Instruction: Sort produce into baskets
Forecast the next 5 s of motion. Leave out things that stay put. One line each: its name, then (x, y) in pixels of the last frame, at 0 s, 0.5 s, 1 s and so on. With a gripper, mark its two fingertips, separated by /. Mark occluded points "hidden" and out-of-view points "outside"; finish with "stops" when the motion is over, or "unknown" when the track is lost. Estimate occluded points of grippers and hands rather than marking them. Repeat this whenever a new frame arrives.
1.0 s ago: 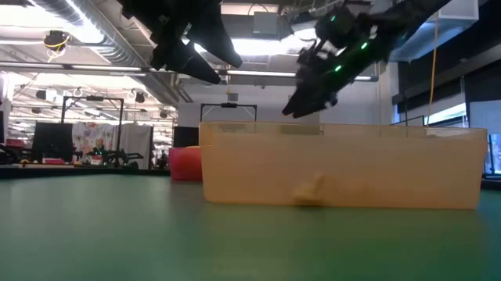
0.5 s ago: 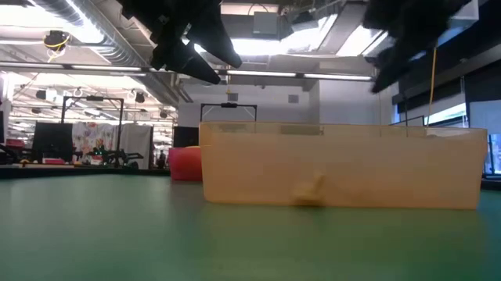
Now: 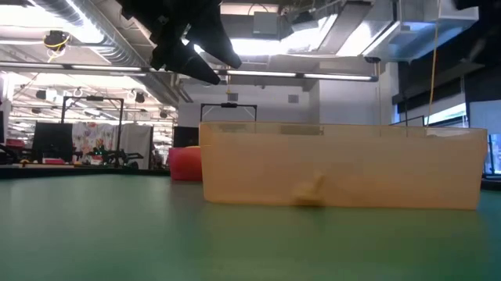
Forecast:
robot's right gripper: outside outside outside outside outside outside outside outside (446, 103)/(437, 99) (393, 118)/(395, 111) (376, 139)/(384, 134)

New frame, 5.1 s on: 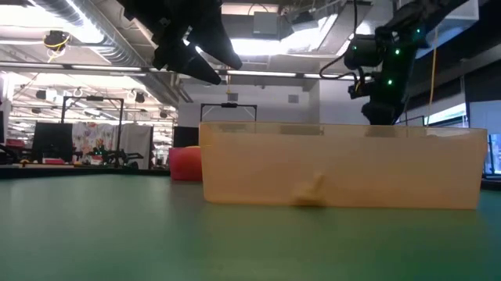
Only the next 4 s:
robot's left gripper: (221, 82)/(239, 68) (223, 80)/(238, 70) (222, 72)/(225, 65) (182, 79)/(183, 73) (180, 79)/(182, 75) (157, 88)/(157, 86) (129, 80)/(129, 80) (134, 82)/(134, 82) (134, 82)/(134, 82)
robot's right gripper: (374, 142)/(382, 135) (370, 142)/(381, 133) (364, 99)/(368, 114) (366, 65)/(364, 68) (386, 68)/(385, 71) (387, 81)/(386, 84) (385, 85)/(384, 88) stops

